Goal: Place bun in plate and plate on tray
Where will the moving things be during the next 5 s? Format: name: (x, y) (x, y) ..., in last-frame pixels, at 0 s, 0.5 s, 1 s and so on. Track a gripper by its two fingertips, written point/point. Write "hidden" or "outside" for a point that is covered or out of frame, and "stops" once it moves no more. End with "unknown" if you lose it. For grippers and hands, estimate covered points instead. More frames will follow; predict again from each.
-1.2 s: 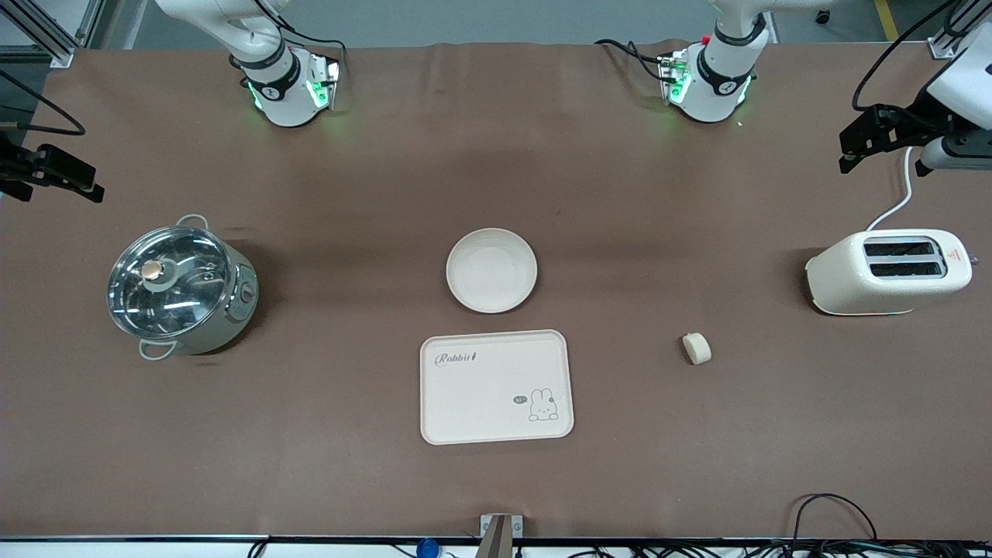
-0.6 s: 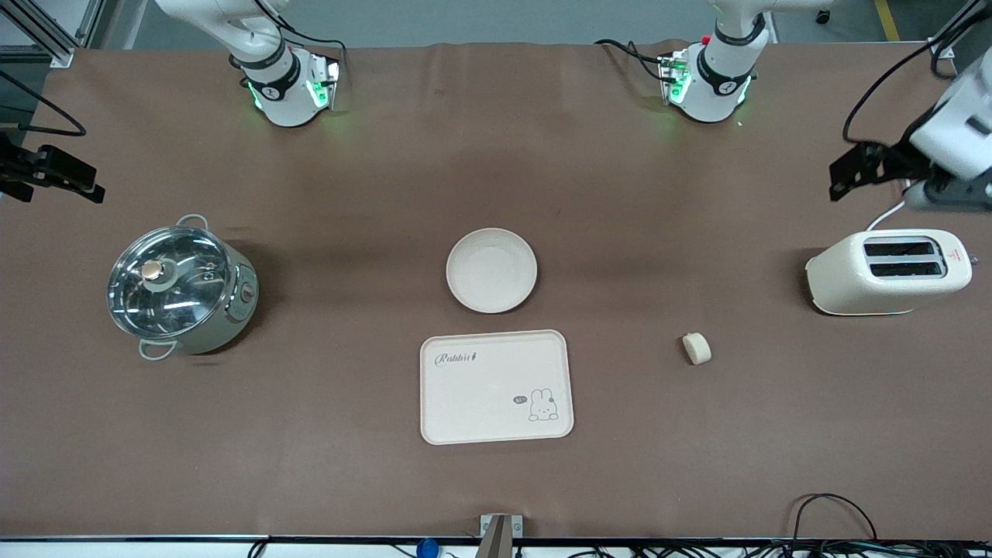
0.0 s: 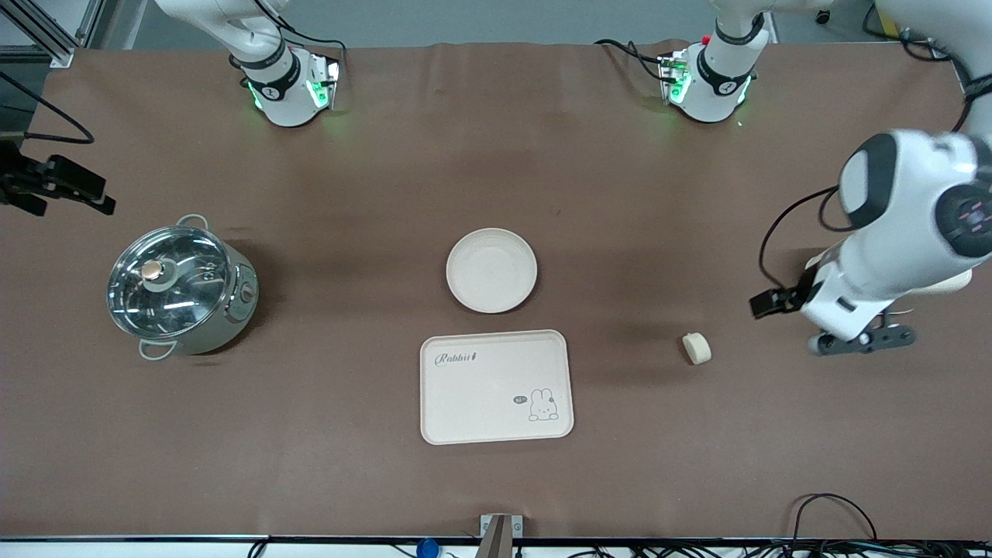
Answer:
small cream bun: (697, 349) (697, 349) (658, 339) (614, 329) (553, 304) hidden hidden (504, 271) (504, 271) (511, 275) (523, 283)
round cream plate: (491, 270) (491, 270) (491, 270) (491, 270) (491, 270) (491, 270) (491, 270) (491, 270) (491, 270) (499, 273) (512, 278)
robot's left gripper: (759, 312)/(812, 306) (695, 351)/(734, 334) (683, 355)/(708, 343) (634, 343)/(645, 336) (532, 295)/(542, 287) (494, 274)/(511, 262) (526, 317)/(560, 292) (656, 346)/(703, 322) (789, 281)/(852, 264) (849, 208)/(922, 205) (857, 179)/(929, 177)
robot's right gripper: (48, 210)/(111, 208) (205, 276)/(257, 270) (351, 311)/(391, 311) (414, 291)/(452, 289) (422, 274)/(459, 272) (429, 272)/(456, 271) (437, 273)/(457, 272) (441, 273)/(457, 273) (445, 273)/(457, 273) (452, 275)/(453, 275) (465, 275)/(467, 275)

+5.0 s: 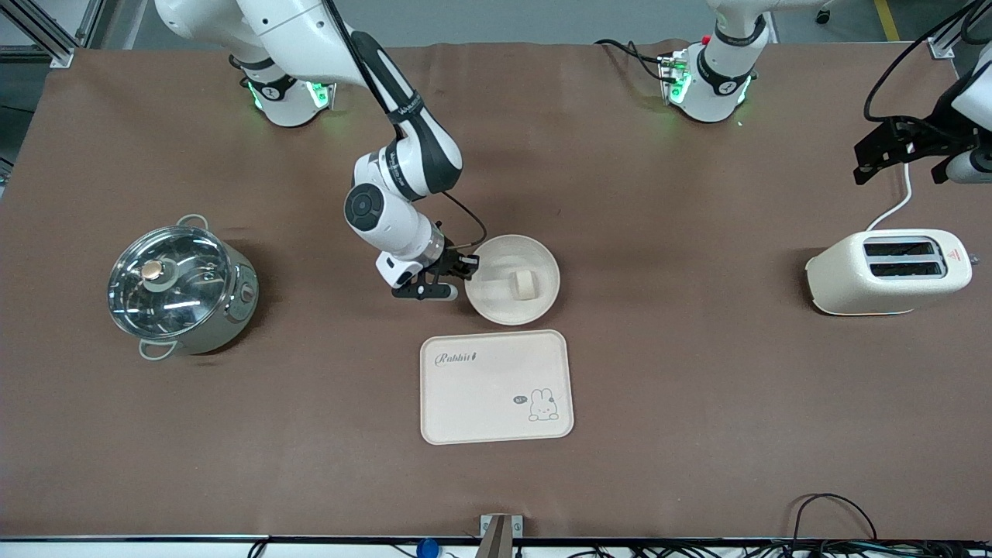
small cream bun: (524, 284) (508, 341) (499, 368) (498, 379) (496, 387) (492, 394) (499, 390) stops
round cream plate: (513, 279) (497, 335) (489, 362) (487, 373) (484, 381) (479, 388) (487, 384) (494, 380) stops
robot's left gripper: (859, 179)/(932, 177) (870, 182)/(942, 179) (868, 183)/(940, 181) (868, 184)/(939, 181) (867, 184)/(938, 181) (867, 183)/(938, 180) (866, 183)/(937, 180) (863, 183)/(933, 180) (854, 182)/(925, 181) (841, 182)/(911, 183) (831, 184)/(900, 189)
robot's right gripper: (468, 277)/(469, 277) (452, 333)/(453, 333) (444, 361)/(445, 361) (440, 369)/(442, 369) (441, 377)/(442, 377) (434, 383)/(435, 384) (449, 374)/(451, 374) (428, 379)/(454, 383) (374, 380)/(412, 386) (209, 346)/(259, 347) (69, 242)/(130, 245)

